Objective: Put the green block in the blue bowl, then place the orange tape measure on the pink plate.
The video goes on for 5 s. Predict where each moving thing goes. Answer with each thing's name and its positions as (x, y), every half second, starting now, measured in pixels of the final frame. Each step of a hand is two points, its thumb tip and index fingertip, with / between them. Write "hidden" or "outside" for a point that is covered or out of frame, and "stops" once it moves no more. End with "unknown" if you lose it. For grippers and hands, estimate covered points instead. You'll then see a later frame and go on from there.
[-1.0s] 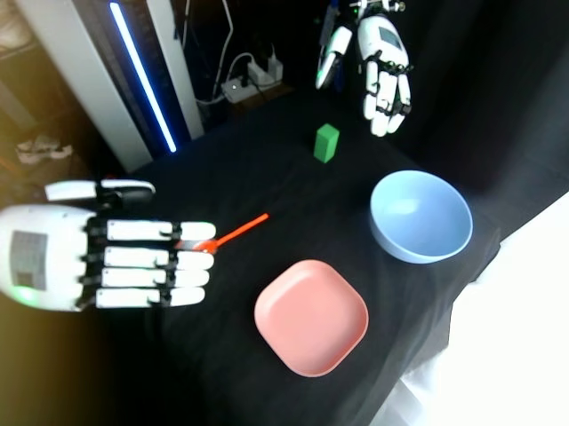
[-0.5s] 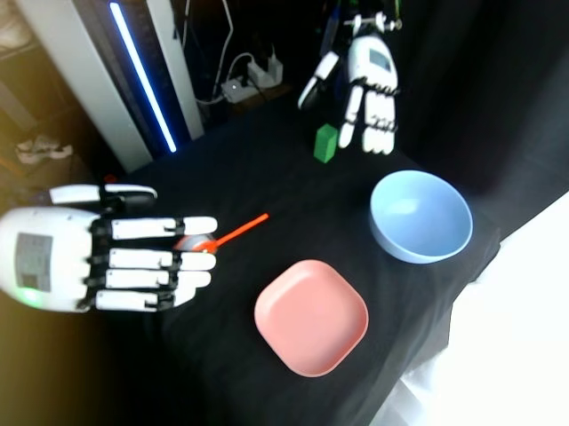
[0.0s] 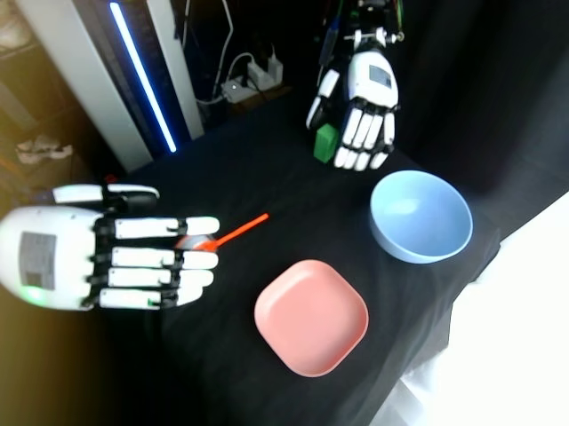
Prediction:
green block: (326, 143) (326, 143) (333, 135) (359, 121) (408, 152) (403, 217) (405, 224) stops
left robot hand: (158, 194)/(219, 225) (157, 199)/(218, 228) (150, 193)/(210, 227) (149, 190)/(209, 226) (153, 193)/(213, 229) (156, 194)/(216, 230) (156, 191)/(217, 228) (161, 194)/(223, 222) (169, 212)/(223, 236) (178, 230)/(219, 245) (187, 223)/(238, 232)
right robot hand: (309, 126)/(338, 165) (309, 133)/(333, 170) (320, 128)/(335, 155) (342, 118)/(359, 136) (389, 154)/(415, 174) (387, 193)/(429, 233) (359, 166)/(406, 202) (318, 114)/(356, 138) (302, 106)/(352, 143) stops

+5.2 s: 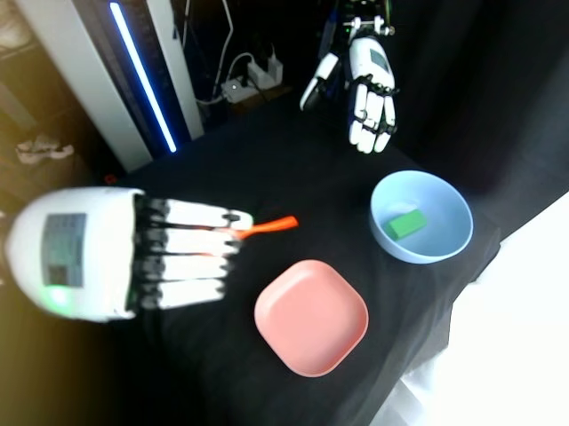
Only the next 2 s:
orange tape measure: (204, 241) (286, 280) (306, 302) (323, 311) (338, 323)
left robot hand: (191, 216)/(250, 223) (292, 259)/(339, 281) (295, 273)/(353, 310) (272, 231)/(361, 282) (230, 185)/(340, 244)
right robot hand: (302, 108)/(354, 143) (302, 107)/(356, 142) (301, 109)/(353, 142) (307, 105)/(362, 134) (317, 99)/(376, 122)

